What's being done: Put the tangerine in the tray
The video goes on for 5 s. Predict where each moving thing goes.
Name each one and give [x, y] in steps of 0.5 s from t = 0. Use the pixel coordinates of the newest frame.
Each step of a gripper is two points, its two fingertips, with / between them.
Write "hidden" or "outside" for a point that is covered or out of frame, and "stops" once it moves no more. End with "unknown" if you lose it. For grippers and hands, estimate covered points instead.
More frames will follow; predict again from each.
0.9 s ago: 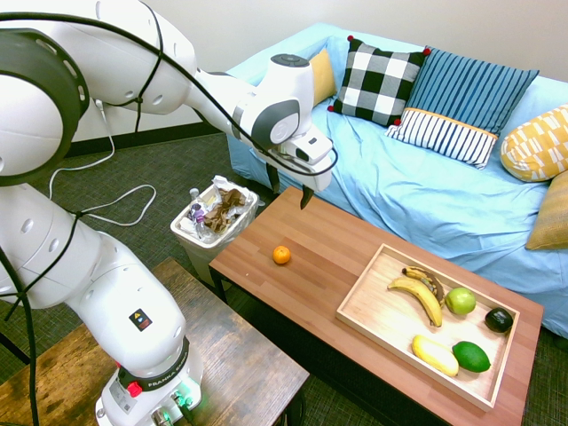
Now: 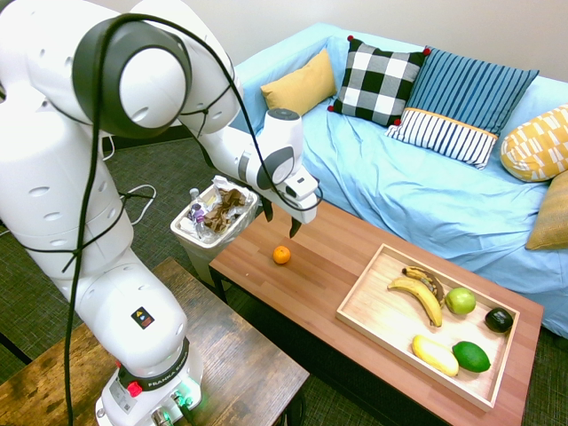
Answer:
orange tangerine: [281, 255] [281, 255] [281, 255] [283, 253] [290, 244] [308, 240] [365, 255] [403, 285] [401, 306] stops
gripper: [293, 234]/[272, 219] [288, 248]/[270, 234] [288, 256]/[271, 242] [288, 260]/[271, 246] [286, 256]/[275, 246] [309, 235]/[301, 228] [374, 258]/[367, 248] [408, 292]/[401, 281] [405, 311]/[398, 300] [406, 309]/[399, 298] [418, 311]/[404, 290]

